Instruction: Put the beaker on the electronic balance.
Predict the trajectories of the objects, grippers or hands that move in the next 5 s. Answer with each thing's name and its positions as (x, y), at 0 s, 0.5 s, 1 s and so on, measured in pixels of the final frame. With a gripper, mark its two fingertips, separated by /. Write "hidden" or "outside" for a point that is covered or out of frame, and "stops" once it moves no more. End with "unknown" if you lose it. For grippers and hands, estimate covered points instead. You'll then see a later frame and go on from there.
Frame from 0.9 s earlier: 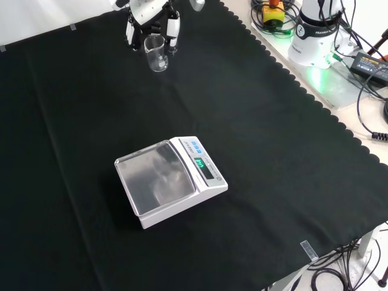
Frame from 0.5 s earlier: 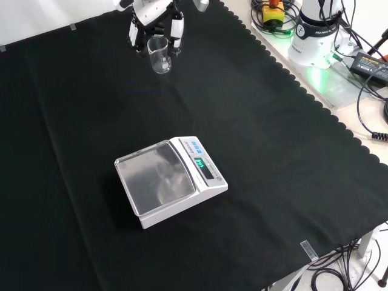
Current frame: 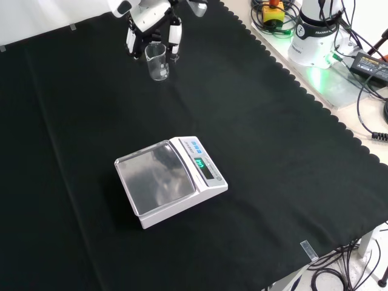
clear glass beaker: (157, 61) (150, 88) (142, 115) (144, 142) (152, 153) (159, 164) (161, 167) (157, 167) (152, 167) stops
robot gripper: (144, 58)/(169, 56) (136, 85)/(161, 83) (128, 113)/(154, 109) (130, 141)/(156, 135) (137, 154)/(164, 146) (145, 167)/(172, 157) (147, 172)/(175, 162) (143, 171)/(171, 163) (138, 169)/(166, 163) (137, 171)/(165, 165) (137, 172)/(165, 167)

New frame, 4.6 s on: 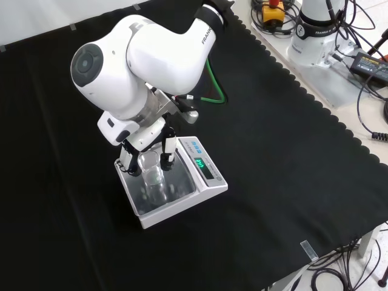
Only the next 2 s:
robot gripper: (137, 172)/(165, 165) (137, 172)/(165, 167) (138, 173)/(166, 169) (134, 167)/(168, 165) (129, 159)/(171, 159)

